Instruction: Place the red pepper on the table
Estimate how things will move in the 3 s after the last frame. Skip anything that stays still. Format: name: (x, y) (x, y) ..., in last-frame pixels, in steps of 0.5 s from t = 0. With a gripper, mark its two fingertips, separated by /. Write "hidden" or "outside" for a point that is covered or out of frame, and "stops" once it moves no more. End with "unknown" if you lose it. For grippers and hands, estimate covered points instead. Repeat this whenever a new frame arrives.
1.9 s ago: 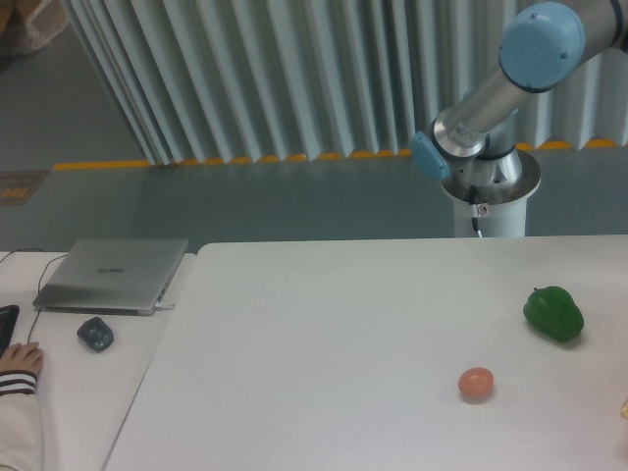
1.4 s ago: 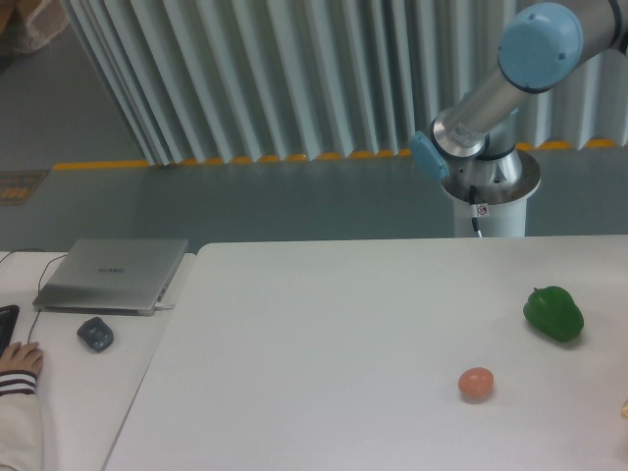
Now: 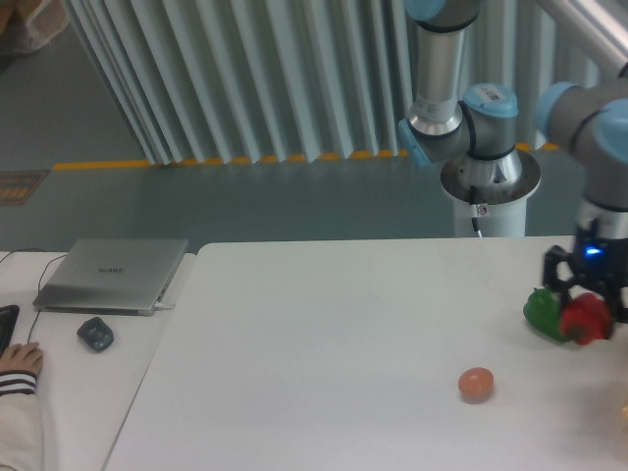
red bell pepper: (586, 318) (529, 339) (520, 351) (522, 355) (525, 362) (528, 370) (529, 374)
gripper: (586, 327)/(586, 327) (532, 343)/(532, 343) (527, 359)/(518, 354) (538, 364)/(515, 350) (552, 374)/(511, 348) (600, 343)/(547, 315) outside

